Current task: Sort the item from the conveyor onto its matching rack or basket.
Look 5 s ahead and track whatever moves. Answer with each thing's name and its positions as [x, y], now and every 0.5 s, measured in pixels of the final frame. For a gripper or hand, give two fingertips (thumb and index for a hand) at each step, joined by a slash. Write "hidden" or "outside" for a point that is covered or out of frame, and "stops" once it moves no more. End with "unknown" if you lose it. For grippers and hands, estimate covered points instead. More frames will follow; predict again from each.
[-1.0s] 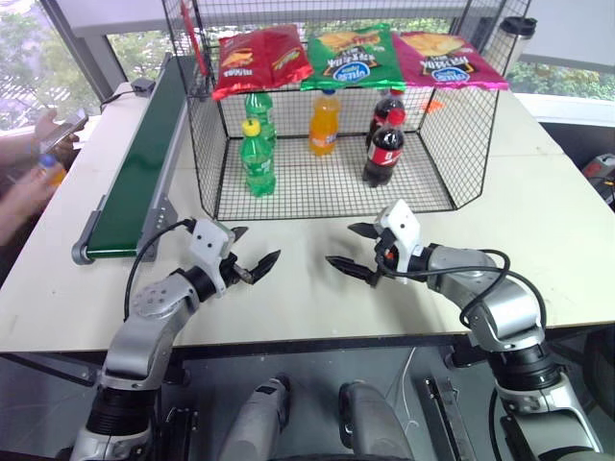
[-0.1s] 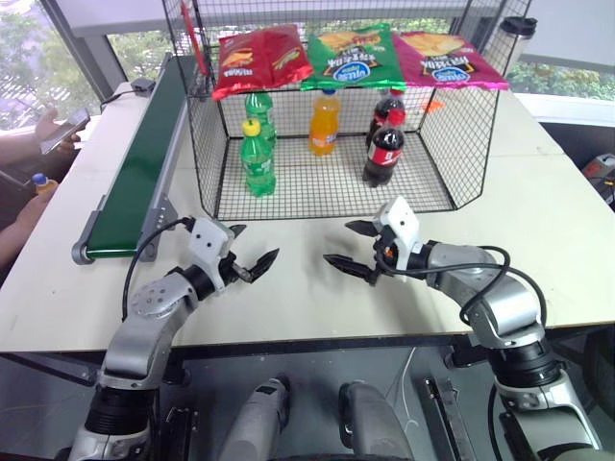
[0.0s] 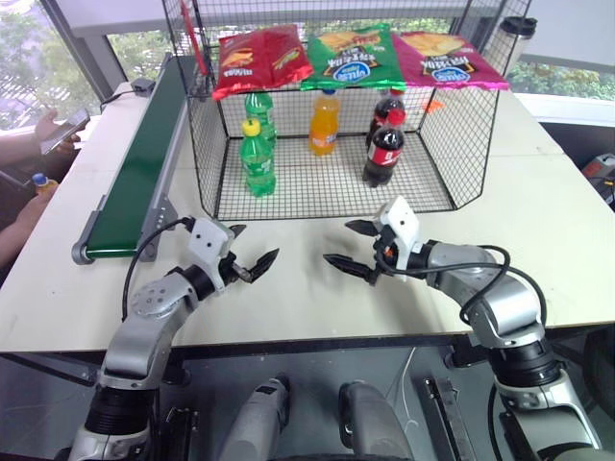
orange soda bottle with blue cap: [48, 197] [39, 171] [151, 39] [163, 58] [155, 78] [141, 102] [125, 135] [108, 167] [91, 199] [164, 188] [281, 216]
left gripper: [246, 226]/[280, 249] [245, 225]/[279, 248] [245, 225]/[279, 248] [244, 227]/[278, 250] [178, 207]/[220, 224] [123, 197]/[171, 208] [105, 200]/[156, 207] [88, 202]/[140, 206] [91, 208]/[141, 209] [169, 200]/[210, 206] [285, 223]/[311, 250]
right gripper: [344, 224]/[323, 255] [343, 224]/[322, 255] [341, 225]/[320, 257] [339, 226]/[319, 258] [329, 222]/[312, 262] [321, 217]/[306, 261] [318, 218]/[304, 262] [316, 219]/[301, 263] [315, 219]/[302, 263] [315, 218]/[302, 262] [315, 211]/[300, 255]
hand on the right: [37, 195]/[56, 187] [25, 168]/[53, 164] [125, 31]/[154, 23] [109, 37]/[149, 31] [39, 146]/[58, 148] [9, 201]/[20, 207] [14, 217]/[26, 221] [20, 232]/[31, 236] [27, 230]/[38, 235] stops

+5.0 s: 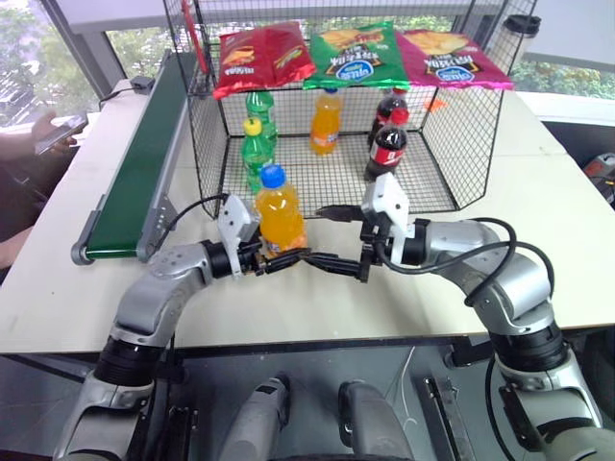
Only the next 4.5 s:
orange soda bottle with blue cap: [281, 216] [297, 226] [311, 229] [313, 229] [315, 222] [321, 198] [326, 174] [329, 158] [326, 160] [323, 163]
left gripper: [285, 223]/[311, 250] [302, 232]/[326, 261] [317, 235]/[339, 264] [310, 226]/[336, 261] [295, 223]/[320, 260] [274, 218]/[304, 248] [253, 212]/[287, 236] [241, 210]/[277, 230] [245, 214]/[281, 234] [248, 218]/[284, 239]
right gripper: [315, 211]/[300, 255] [312, 199]/[294, 243] [309, 195]/[291, 229] [311, 195]/[292, 227] [314, 189]/[295, 218] [325, 166]/[303, 188] [335, 144]/[311, 159] [341, 137]/[316, 149] [341, 178]/[319, 200] [341, 219]/[322, 251]
hand on the left: [55, 112]/[82, 130] [54, 113]/[82, 130] [54, 113]/[82, 130] [53, 114]/[80, 130] [51, 114]/[79, 131] [50, 116]/[78, 132] [49, 117]/[77, 133] [49, 118]/[77, 134] stops

